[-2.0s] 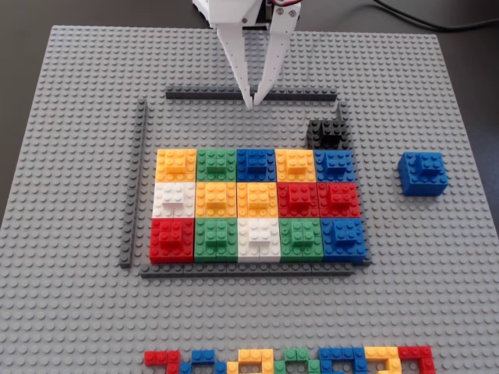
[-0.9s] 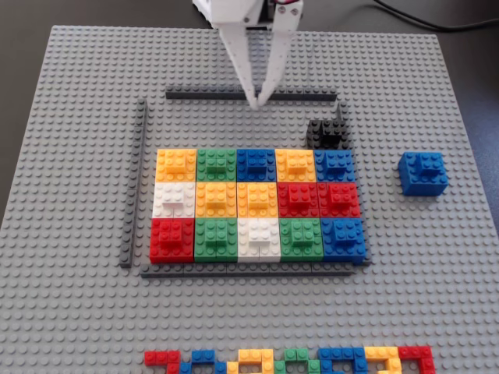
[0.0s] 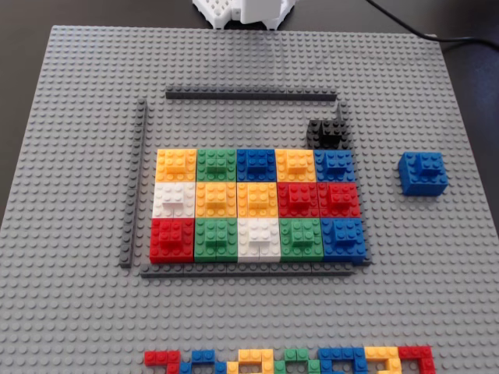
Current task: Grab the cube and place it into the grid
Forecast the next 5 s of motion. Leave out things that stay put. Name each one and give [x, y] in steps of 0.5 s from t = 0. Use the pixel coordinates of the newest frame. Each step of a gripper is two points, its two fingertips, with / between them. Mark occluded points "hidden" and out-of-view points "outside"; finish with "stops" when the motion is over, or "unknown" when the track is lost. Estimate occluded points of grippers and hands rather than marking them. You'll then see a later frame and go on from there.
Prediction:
blue lego cube: [423, 174] [423, 174] [423, 174] [423, 174] [423, 174] [423, 174] [423, 174] [423, 174] [423, 174] [421, 167] [416, 130]
white robot gripper: outside outside [427, 65]/[434, 62] [435, 109]/[448, 106] [430, 139]/[472, 136] [423, 153]/[490, 147] [415, 163]/[481, 158] [414, 166]/[468, 161] [415, 167]/[453, 164] [414, 161]/[440, 157] [408, 122]/[435, 118]

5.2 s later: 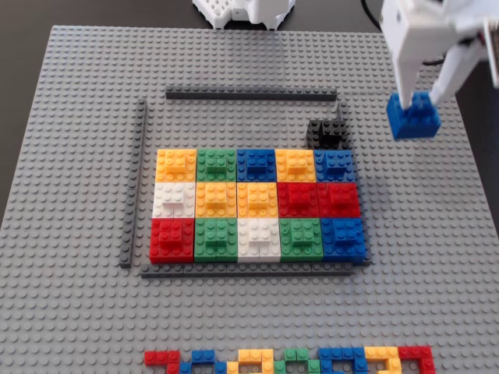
blue lego cube: [413, 115] [361, 76] [293, 79] [272, 101] [281, 118] [285, 125] [290, 133] stops
white robot gripper: [405, 107]/[434, 102] [350, 63]/[380, 60] [281, 66]/[310, 65] [260, 92]/[287, 91] [269, 110]/[296, 110] [273, 120]/[300, 118] [278, 129]/[305, 127] [280, 133]/[310, 133] [279, 135]/[315, 136] [277, 132]/[314, 132] [283, 96]/[305, 94]

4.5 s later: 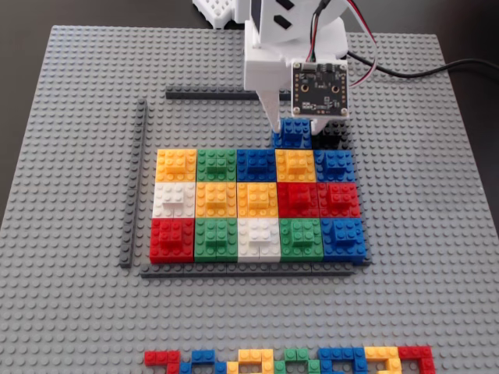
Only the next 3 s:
white robot gripper: [277, 132]/[314, 132] [283, 96]/[305, 94] [289, 60]/[296, 56] [271, 43]/[278, 40] [251, 51]/[258, 49] [251, 78]/[258, 75] [252, 104]/[259, 101]

